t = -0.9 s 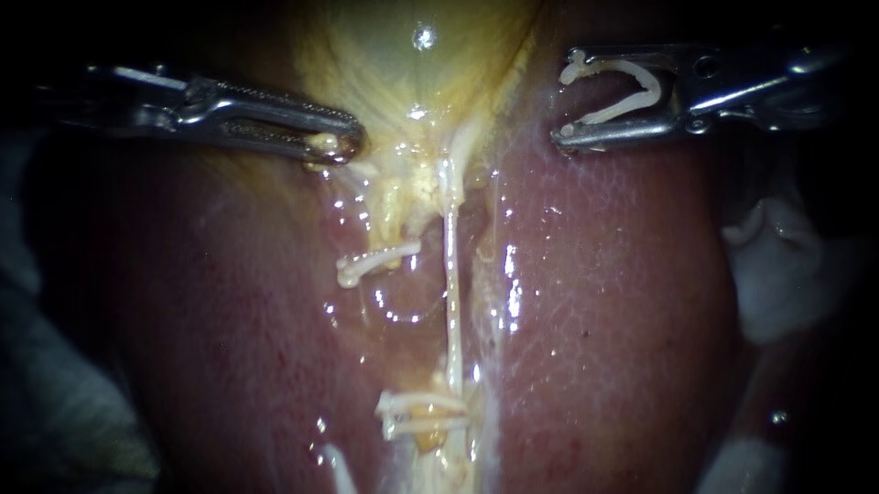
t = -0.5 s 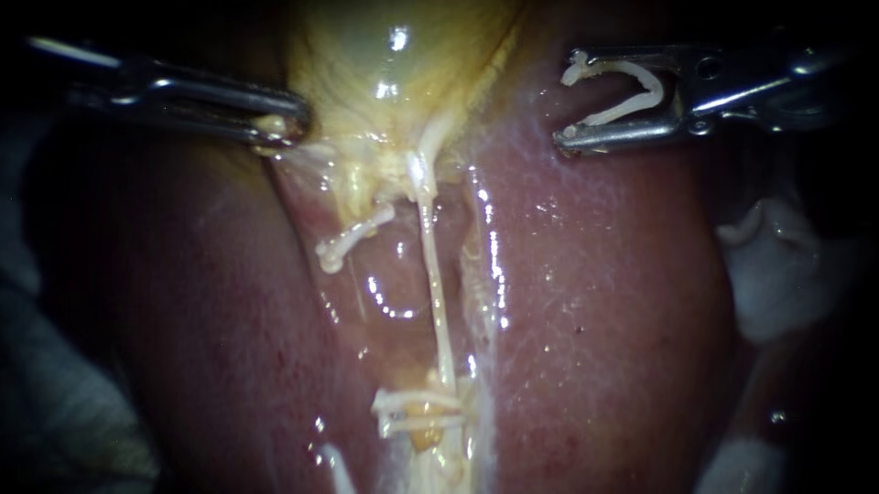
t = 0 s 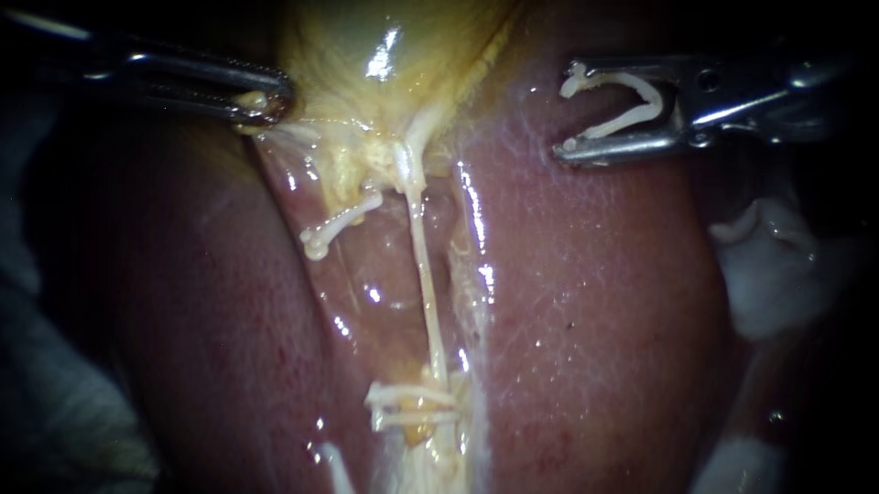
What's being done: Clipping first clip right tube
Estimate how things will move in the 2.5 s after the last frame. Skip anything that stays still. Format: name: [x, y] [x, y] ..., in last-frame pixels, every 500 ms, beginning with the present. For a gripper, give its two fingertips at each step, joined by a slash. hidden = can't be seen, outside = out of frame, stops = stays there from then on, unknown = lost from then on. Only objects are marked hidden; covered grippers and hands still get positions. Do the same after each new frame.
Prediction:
white surgical clip: [613, 107] [558, 204] [509, 287] [478, 316] [447, 345] [432, 360]
right gripper: [567, 69]/[556, 152] [515, 169]/[506, 248] [467, 255]/[460, 331] [437, 283]/[430, 357] [408, 311]/[400, 384] [388, 348]/[385, 387]

